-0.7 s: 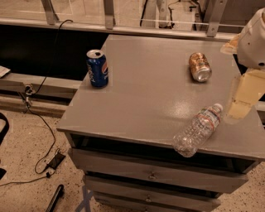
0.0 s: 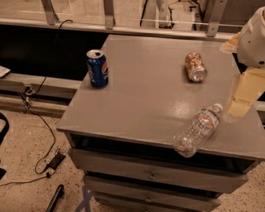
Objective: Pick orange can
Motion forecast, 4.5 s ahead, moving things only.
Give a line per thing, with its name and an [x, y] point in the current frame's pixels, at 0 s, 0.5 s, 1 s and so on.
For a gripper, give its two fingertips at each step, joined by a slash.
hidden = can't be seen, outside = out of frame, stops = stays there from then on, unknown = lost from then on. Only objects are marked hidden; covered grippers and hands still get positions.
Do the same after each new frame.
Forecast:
orange can: [196, 67] [196, 67] [196, 67] [197, 67] [198, 67] [196, 67] [198, 67] [197, 67] [197, 67] [200, 62]
robot gripper: [230, 119]/[222, 49] [218, 99]/[217, 44] [206, 79]/[212, 40] [195, 64]/[211, 37] [186, 61]/[219, 44] [178, 62]/[223, 53] [171, 64]/[217, 58] [177, 66]/[205, 59] [179, 66]/[199, 58] [181, 61]/[197, 53]

